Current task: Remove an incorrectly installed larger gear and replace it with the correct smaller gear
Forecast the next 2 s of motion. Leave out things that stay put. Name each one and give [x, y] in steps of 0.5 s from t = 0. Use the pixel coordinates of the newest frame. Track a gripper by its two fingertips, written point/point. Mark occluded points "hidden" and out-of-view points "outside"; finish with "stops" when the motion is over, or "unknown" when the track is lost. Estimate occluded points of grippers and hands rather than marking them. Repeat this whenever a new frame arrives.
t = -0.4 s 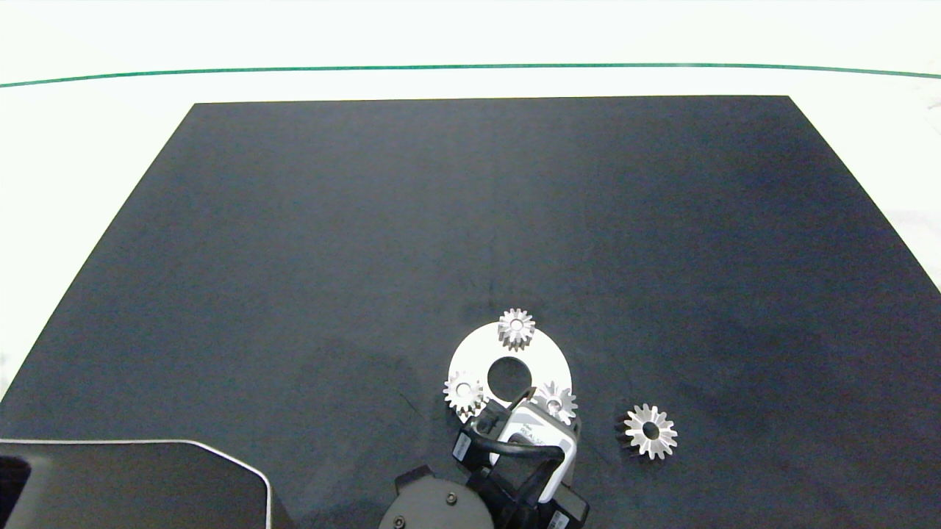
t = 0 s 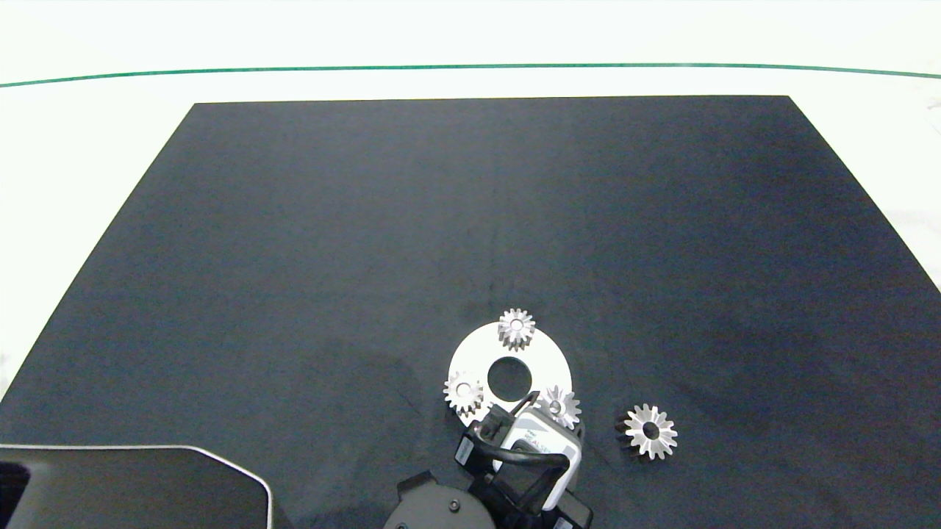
robot's left gripper: [548, 406]/[560, 414] [547, 403]/[559, 412] [530, 396]/[571, 424] [513, 374]/[598, 429] [427, 287]/[519, 325]

